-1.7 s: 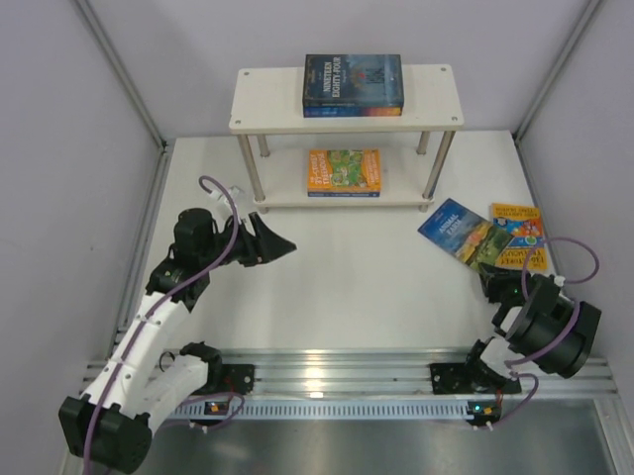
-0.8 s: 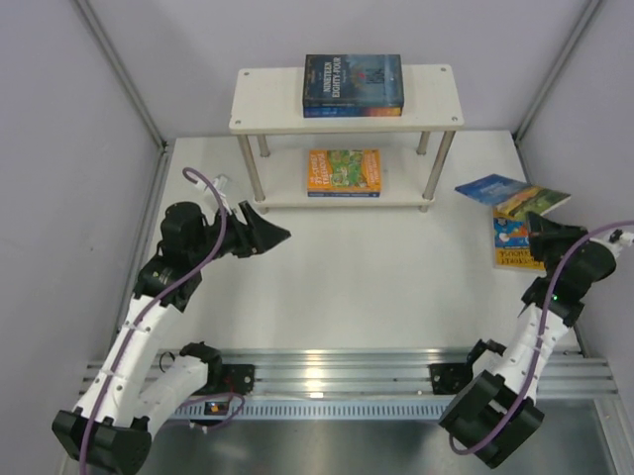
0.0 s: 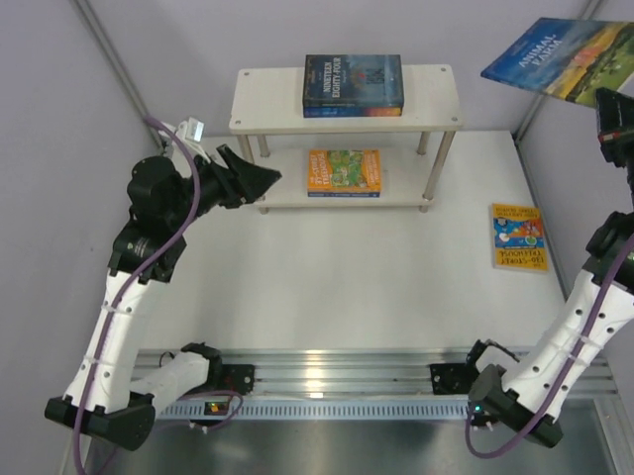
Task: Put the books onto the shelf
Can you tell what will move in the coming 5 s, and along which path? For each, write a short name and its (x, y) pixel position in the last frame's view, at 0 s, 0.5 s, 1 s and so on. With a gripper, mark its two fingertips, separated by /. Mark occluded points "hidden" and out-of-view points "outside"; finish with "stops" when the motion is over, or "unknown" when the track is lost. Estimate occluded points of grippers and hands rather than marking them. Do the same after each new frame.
blue Animal Farm book: (567, 61) (466, 48) (379, 41) (359, 62) (354, 68) (353, 69) (353, 71) (353, 71) (354, 73) (353, 78) (352, 79)
robot's left gripper: (260, 176)/(278, 172) (251, 122)/(272, 115) (258, 105)/(277, 97) (266, 96)/(284, 88) (277, 100)/(293, 92) (278, 99)/(294, 92) (281, 101)/(297, 94) stops
robot's right gripper: (601, 89)/(601, 89) (481, 52)/(481, 52) (417, 54)/(417, 55) (400, 69)/(400, 70) (395, 75)/(395, 75) (394, 75)/(394, 75) (395, 78)/(398, 85) (398, 83)/(400, 86) (401, 84)/(402, 85) (397, 93)/(398, 94) (399, 93)/(400, 95)

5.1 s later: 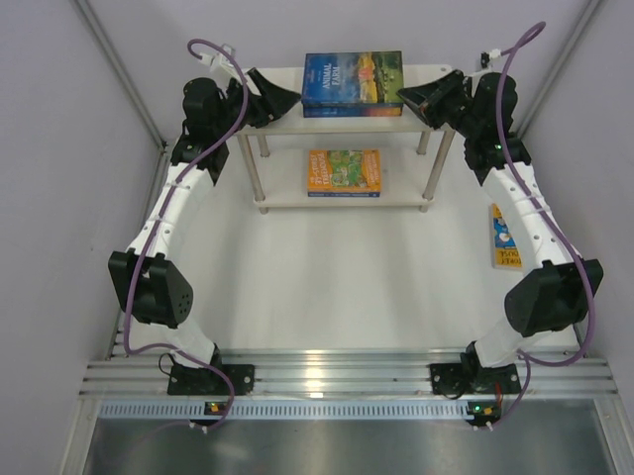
robot's left gripper: (283, 102)/(298, 94) (283, 102)/(298, 95) (284, 100)/(299, 93) (284, 100)/(299, 94) (294, 114)/(294, 114) (301, 104)/(301, 104) (304, 103)/(304, 103) (304, 102)/(304, 102) (296, 110)/(298, 109) (263, 148)/(286, 146) (265, 220)/(288, 223)
robot's right gripper: (399, 93)/(400, 94) (399, 91)/(400, 92) (403, 84)/(407, 89) (412, 86)/(416, 89) (400, 107)/(400, 107) (396, 105)/(396, 105) (393, 103)/(393, 103) (392, 104)/(392, 104) (417, 123)/(417, 123) (503, 179)/(533, 199) (523, 211)/(552, 231)

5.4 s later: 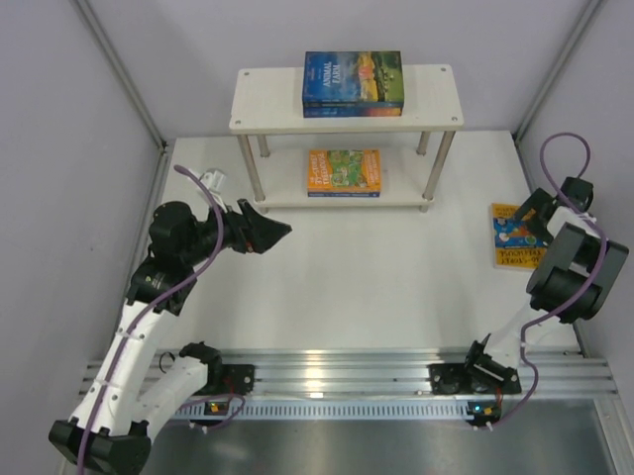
yellow 130-Storey Treehouse book: (519, 237) (509, 236) (494, 241) (491, 242) (491, 242) (456, 263) (419, 285) (396, 293) (376, 293) stops
robot's left gripper: (267, 223)/(289, 226) (269, 221)/(290, 224) (271, 221)/(291, 223) (259, 231)/(284, 232) (268, 249)/(286, 247) (277, 267)/(291, 262) (311, 290)/(326, 288) (328, 291)/(343, 288) (329, 302)/(344, 299) (344, 297)/(356, 295) (352, 296)/(353, 296)
robot's right gripper: (516, 224)/(543, 245) (500, 226)/(524, 245) (484, 230)/(507, 252) (513, 200)/(537, 220) (512, 218)/(531, 236) (463, 244)/(475, 261) (426, 251)/(447, 269) (404, 280)/(427, 291) (381, 291)/(401, 300) (390, 284)/(414, 293) (375, 276)/(401, 285)

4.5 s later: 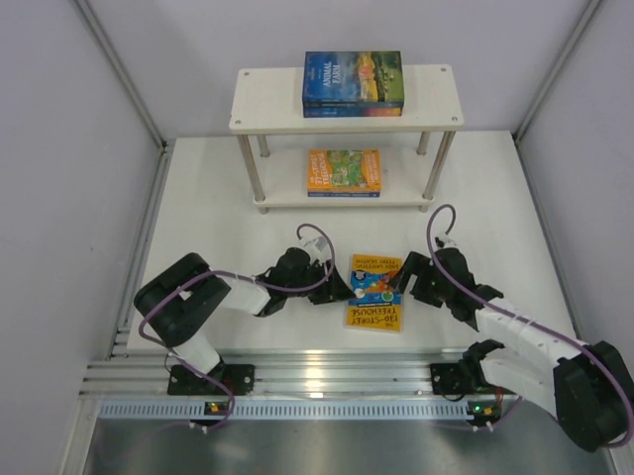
yellow 130-Storey Treehouse book: (375, 293) (377, 290) (373, 285) (371, 282) (364, 282) (370, 286) (374, 272) (371, 250) (354, 245) (339, 244) (341, 255)
robot's left gripper: (345, 297)/(356, 295) (353, 296)/(353, 296) (350, 297)/(351, 297) (350, 299)/(351, 299) (347, 302)/(348, 302) (344, 296)/(344, 296) (316, 281)/(333, 275) (308, 287)/(320, 272) (305, 274)/(311, 258) (303, 274)/(309, 259) (305, 267)/(306, 264)
robot's right gripper: (390, 283)/(414, 292) (375, 275)/(400, 284) (374, 265)/(393, 273) (371, 262)/(389, 267) (362, 261)/(378, 263) (362, 304)/(379, 305) (374, 293)/(377, 295) (366, 266)/(367, 269) (339, 260)/(341, 263) (325, 263)/(327, 266) (328, 265)/(332, 273)

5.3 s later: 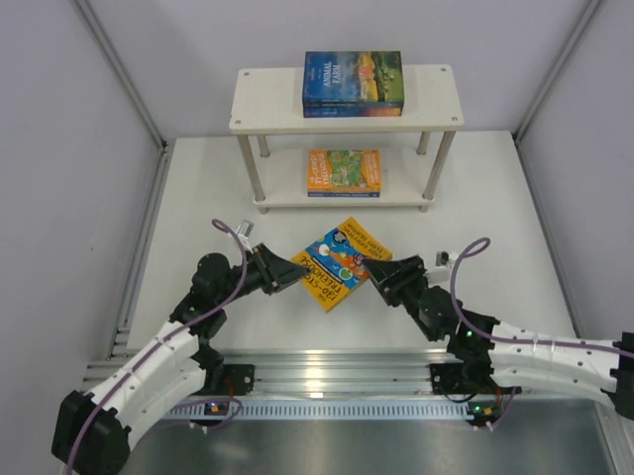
yellow 130-Storey Treehouse book: (342, 263) (343, 265) (345, 267) (344, 236) (335, 181) (340, 168) stops
robot's left gripper: (308, 271)/(310, 269) (313, 273)/(315, 272) (304, 262)/(310, 258) (243, 213)/(262, 201) (244, 249)/(263, 238) (246, 254)/(264, 245) (246, 261)/(264, 253) stops
robot's right gripper: (365, 259)/(370, 269) (376, 263)/(381, 271) (376, 262)/(377, 265) (368, 224)/(369, 228) (362, 181)/(362, 186) (365, 167)/(366, 172) (366, 163)/(367, 167) (363, 167)/(365, 176) (365, 170)/(366, 174) (368, 170)/(368, 175) (365, 165)/(368, 178)

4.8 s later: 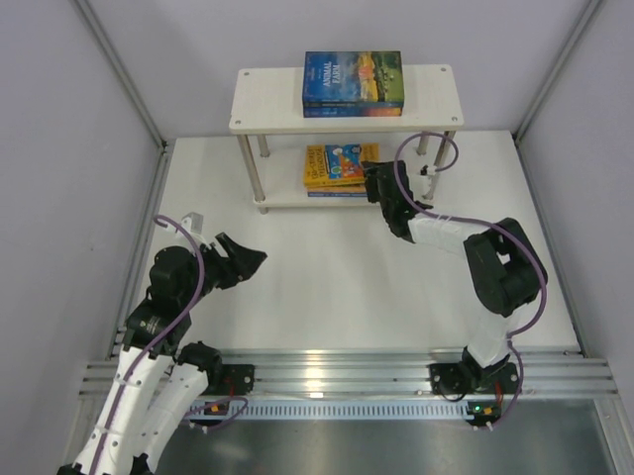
robot's right gripper: (365, 163)/(367, 176) (369, 174)/(373, 187) (366, 176)/(373, 196) (363, 177)/(370, 198) (348, 187)/(352, 198) (347, 183)/(349, 187) (348, 182)/(350, 186) (352, 183)/(353, 187) (353, 183)/(354, 186) (353, 182)/(354, 185) (352, 175)/(357, 184)

